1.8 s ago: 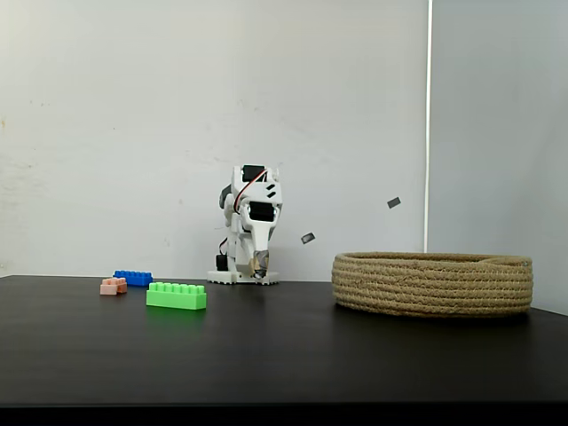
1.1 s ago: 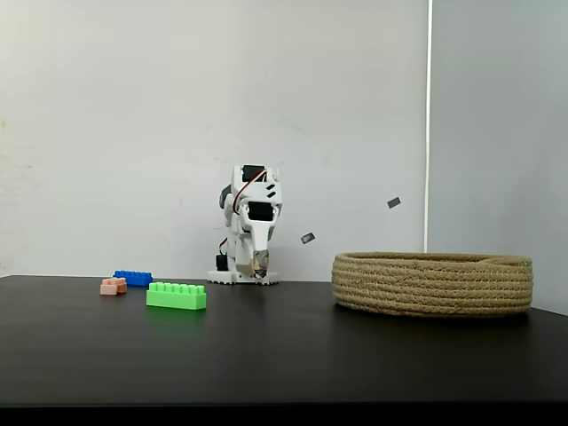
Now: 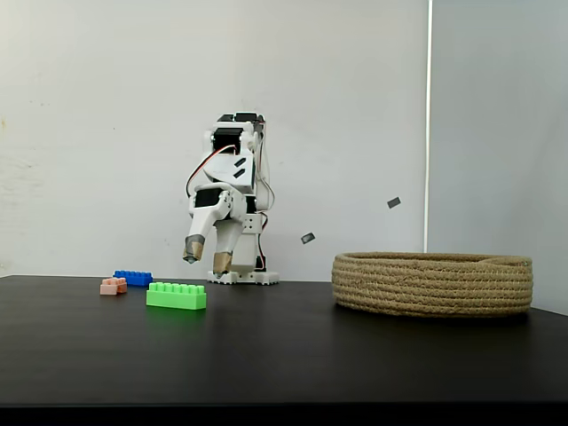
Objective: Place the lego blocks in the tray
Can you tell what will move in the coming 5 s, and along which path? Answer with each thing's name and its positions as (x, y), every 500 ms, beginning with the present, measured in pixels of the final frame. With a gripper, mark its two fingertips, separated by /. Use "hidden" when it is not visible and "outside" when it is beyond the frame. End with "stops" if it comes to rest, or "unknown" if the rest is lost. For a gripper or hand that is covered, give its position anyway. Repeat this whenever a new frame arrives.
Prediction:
green lego block: (176, 296) (176, 296) (176, 296) (176, 296) (184, 294) (235, 240) (320, 234) (374, 234) hidden hidden hidden
gripper: (220, 280)/(194, 264) (208, 296)/(168, 280) (202, 309)/(158, 303) (199, 316)/(155, 311) (196, 324)/(188, 323) (234, 268)/(229, 263) (352, 212)/(354, 204) (378, 237)/(380, 216) (284, 223)/(275, 201) (192, 243)/(196, 232) (137, 253)/(179, 252)

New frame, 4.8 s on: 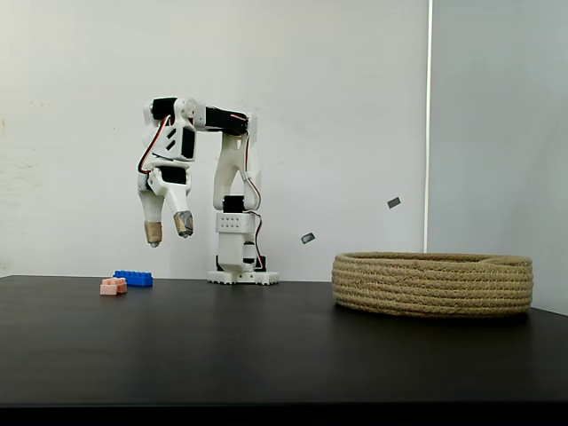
pink lego block: (113, 286) (113, 286) (113, 286) (112, 286) (111, 286) (145, 252) (233, 202) (345, 188) (393, 201) hidden hidden
gripper: (155, 253)/(185, 249) (104, 260)/(156, 262) (90, 290)/(144, 293) (90, 306)/(135, 309) (95, 312)/(124, 314) (134, 298)/(143, 299) (225, 205)/(233, 200) (350, 194)/(356, 185) (391, 221)/(398, 202) (339, 234)/(341, 211) (224, 253)/(214, 246)

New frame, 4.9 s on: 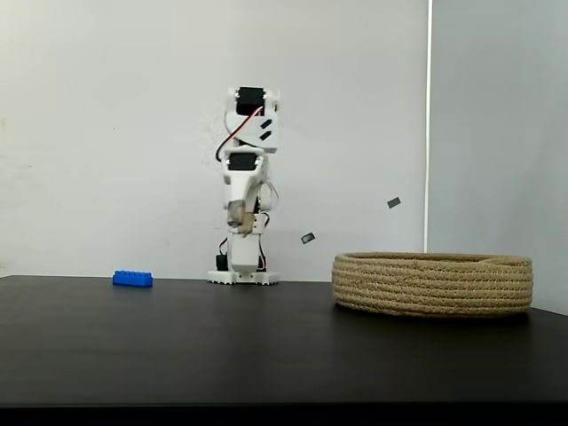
blue lego block: (132, 279) (132, 279) (132, 279) (132, 279) (132, 279) (136, 278) (163, 230) (247, 195) (340, 196) hidden hidden
gripper: (247, 242)/(236, 231) (152, 268)/(123, 253) (154, 271)/(116, 265) (153, 279)/(116, 275) (141, 286)/(104, 279) (133, 290)/(124, 287) (153, 240)/(147, 235) (267, 183)/(266, 173) (344, 198)/(345, 188) (382, 210)/(385, 191) (358, 227)/(361, 206)

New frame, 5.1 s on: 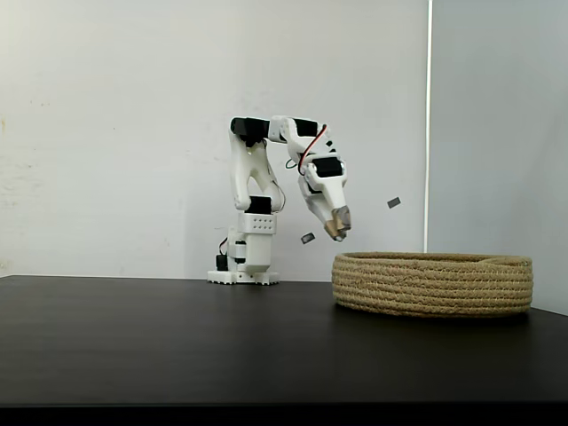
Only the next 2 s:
gripper: (336, 234)/(337, 228) (272, 258)/(272, 258) (242, 260)/(242, 260) (246, 255)/(246, 255) (249, 255)/(249, 255)

